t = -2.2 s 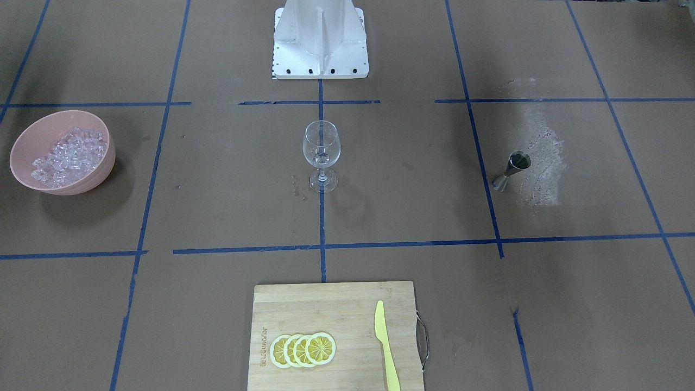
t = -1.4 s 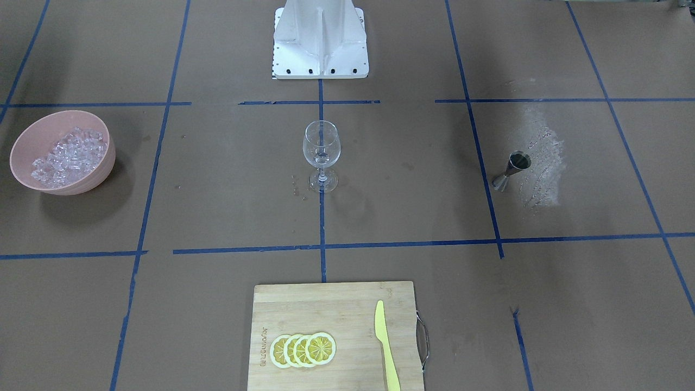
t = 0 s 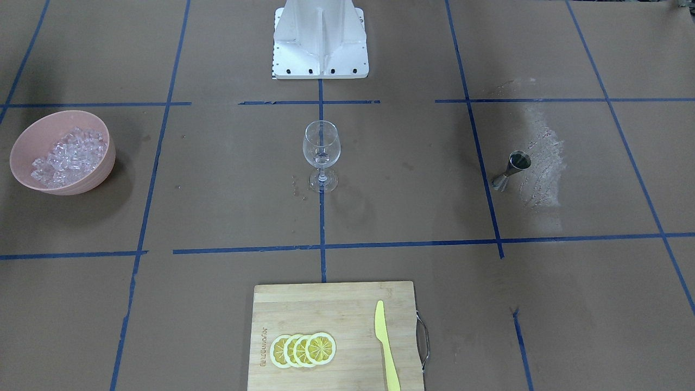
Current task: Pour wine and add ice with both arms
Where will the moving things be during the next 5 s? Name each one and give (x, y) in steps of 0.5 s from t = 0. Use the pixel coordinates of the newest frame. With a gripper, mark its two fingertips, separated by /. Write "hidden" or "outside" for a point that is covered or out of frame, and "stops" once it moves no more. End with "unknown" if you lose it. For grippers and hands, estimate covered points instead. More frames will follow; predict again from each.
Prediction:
robot's left gripper: outside (682, 135)/(634, 110) (605, 148)/(560, 128) (567, 149)/(526, 141) (554, 153)/(514, 150) (541, 160)/(503, 158) (531, 172)/(494, 171) (529, 176)/(498, 176) (523, 178)/(500, 178) (519, 179)/(502, 179) (515, 179)/(502, 178)

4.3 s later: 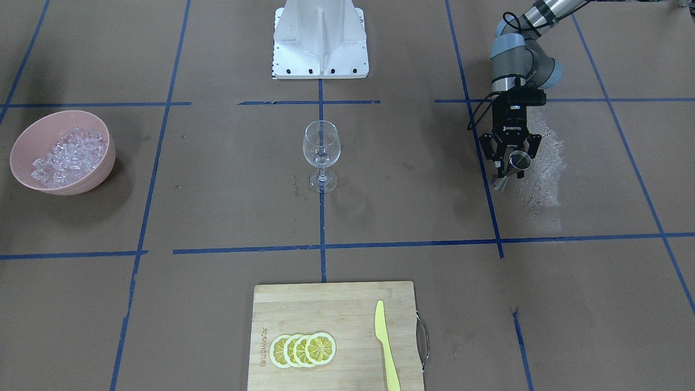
steel jigger: (511, 171) (511, 171) (511, 171) (511, 170) (511, 167) (511, 159) (486, 148) (455, 138) (423, 136) (391, 136) (359, 137)
robot's left gripper: (520, 179)/(501, 178) (518, 179)/(501, 178) (515, 178)/(502, 178) (513, 178)/(504, 178) (513, 177)/(505, 176) (512, 169)/(503, 168) (495, 150)/(485, 148) (457, 146)/(447, 144) (421, 151)/(411, 149) (379, 149)/(370, 147) (364, 147)/(355, 146)

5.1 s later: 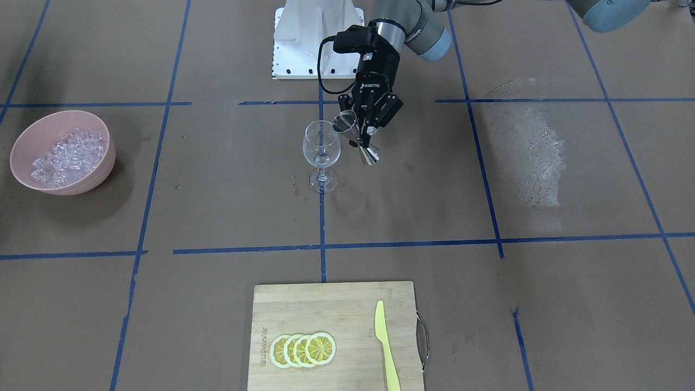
steel jigger: (355, 137) (357, 136) (360, 135) (362, 133) (364, 128) (366, 124) (365, 119) (367, 114) (375, 110) (384, 107) (405, 117)
robot's left gripper: (363, 147)/(355, 146) (364, 147)/(356, 147) (367, 143)/(360, 144) (369, 139)/(363, 141) (371, 135)/(367, 139) (372, 130)/(370, 135) (369, 123)/(369, 128) (369, 115)/(369, 121) (377, 103)/(373, 109) (389, 113)/(383, 117) (395, 126)/(387, 128)

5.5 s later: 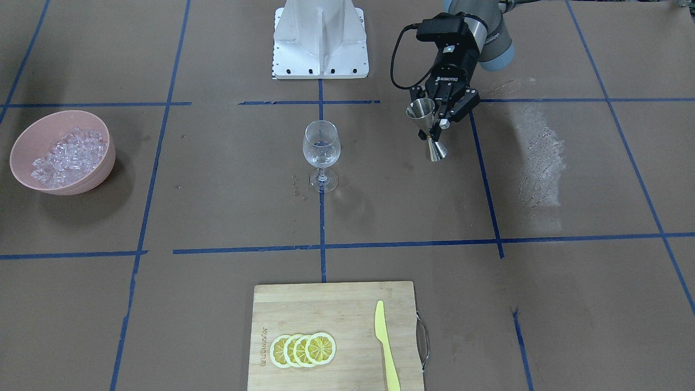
steel jigger: (427, 128) (464, 141) (501, 153) (514, 161) (516, 167) (515, 166) (511, 163) (508, 160) stops
robot's left gripper: (434, 140)/(424, 139) (474, 150)/(464, 148) (506, 164)/(496, 162) (521, 175)/(512, 174) (519, 178)/(511, 177) (510, 173)/(502, 172) (507, 171)/(499, 170) (513, 170)/(492, 168) (527, 163)/(491, 160) (547, 151)/(509, 147) (553, 154)/(512, 146)

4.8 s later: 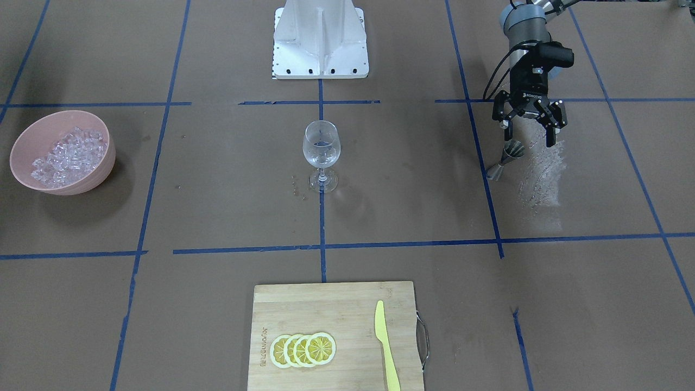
robot's left gripper: (550, 147)/(511, 141) (578, 171)/(533, 161) (683, 201)/(625, 194) outside outside outside outside outside outside stops
robot's right gripper: outside outside outside outside outside outside outside (41, 124)/outside (64, 132)/(26, 140) (75, 137)/(40, 144) (84, 145)/(53, 152)

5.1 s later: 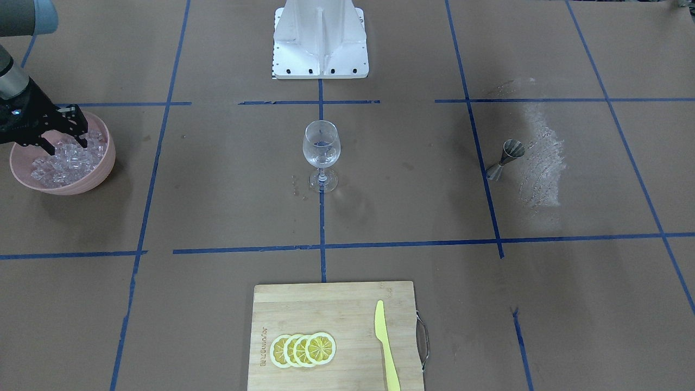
clear ice cube: (74, 149) (74, 149) (88, 146) (142, 137) (201, 129) (278, 123) (317, 127) (319, 139) (321, 151) stops
robot's right gripper: (84, 146)/(53, 152) (79, 150)/(60, 154) (84, 149)/(74, 152) (126, 145)/(116, 148) (215, 125)/(204, 128) (299, 120)/(288, 122) (326, 129)/(316, 131) (332, 130)/(312, 133) (337, 124)/(292, 130) (241, 145)/(191, 154) (49, 166)/outside

